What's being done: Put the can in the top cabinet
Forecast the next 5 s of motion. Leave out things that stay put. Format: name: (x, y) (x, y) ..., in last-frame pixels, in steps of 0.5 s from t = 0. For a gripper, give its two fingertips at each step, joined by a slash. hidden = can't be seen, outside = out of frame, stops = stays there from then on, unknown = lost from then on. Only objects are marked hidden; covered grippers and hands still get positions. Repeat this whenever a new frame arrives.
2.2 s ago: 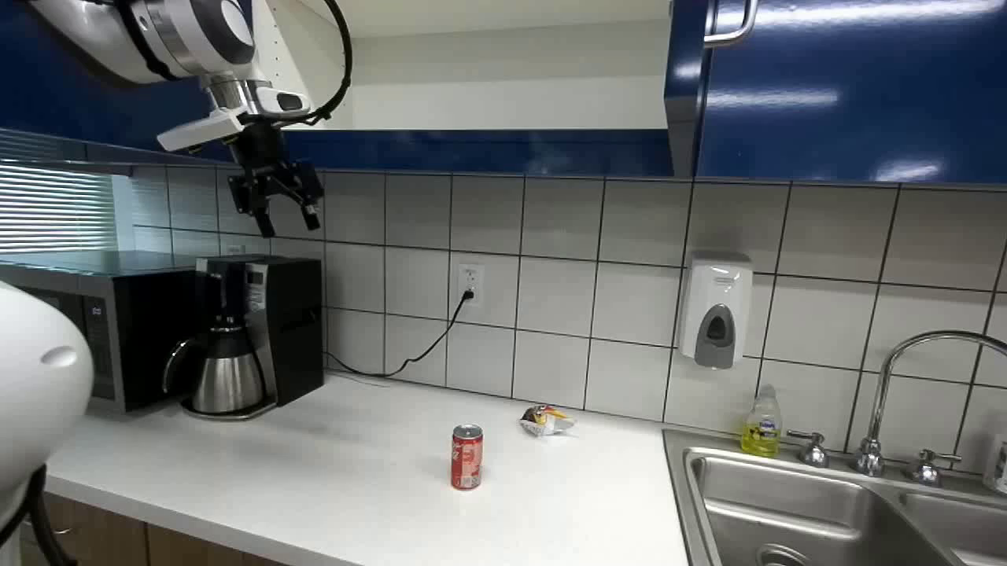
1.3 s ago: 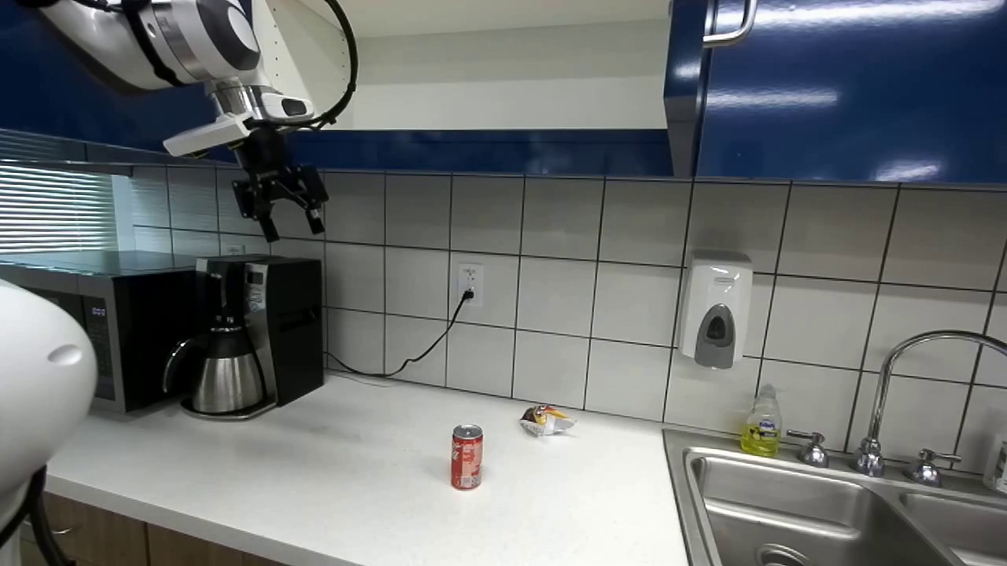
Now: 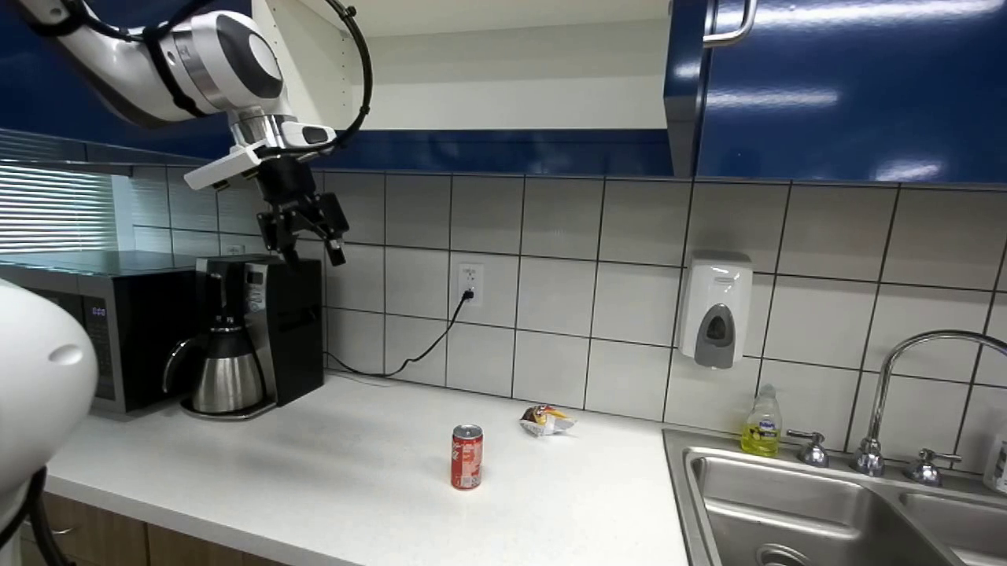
red soda can: (466, 457) (466, 457) (466, 457) (466, 457) (466, 457) (466, 457) (466, 457) (466, 457) (465, 456) (456, 444) (431, 414)
gripper: (341, 264)/(300, 274) (354, 303)/(313, 313) (405, 370)/(363, 379) (418, 412)/(377, 416) (439, 428)/(401, 429) (465, 448)/(428, 447) (477, 456)/(442, 455) (478, 453)/(444, 452) (480, 449)/(447, 448) (477, 449)/(455, 447) (466, 439)/(444, 438)

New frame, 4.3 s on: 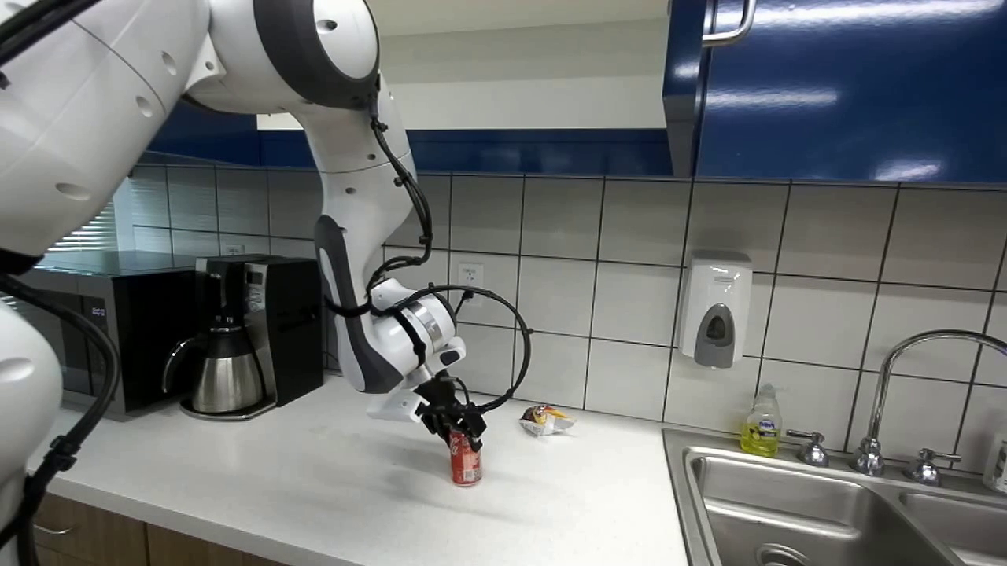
red soda can: (464, 454) (439, 424) (414, 394) (381, 360) (354, 313) (327, 247) (308, 184) (305, 138) (313, 98) (334, 82) (357, 81)
gripper: (479, 449)/(455, 448) (474, 447)/(452, 446) (437, 404)/(415, 403) (395, 358)/(370, 358) (371, 312)/(344, 315) (346, 242)/(318, 248) (328, 178)/(299, 188) (322, 130)/(294, 139) (332, 92)/(305, 101) (351, 69)/(325, 79) (375, 72)/(351, 82)

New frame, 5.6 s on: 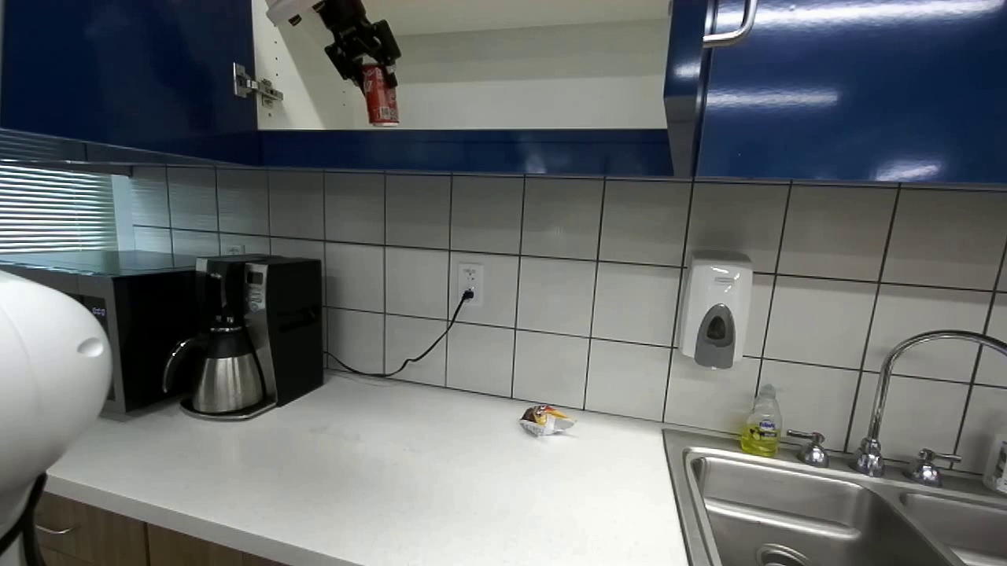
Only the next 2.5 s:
gripper: (396, 89)/(373, 98) (404, 98)/(382, 106) (409, 94)/(377, 105) (393, 78)/(361, 88) (369, 65)/(334, 76) (335, 77)/(297, 90)

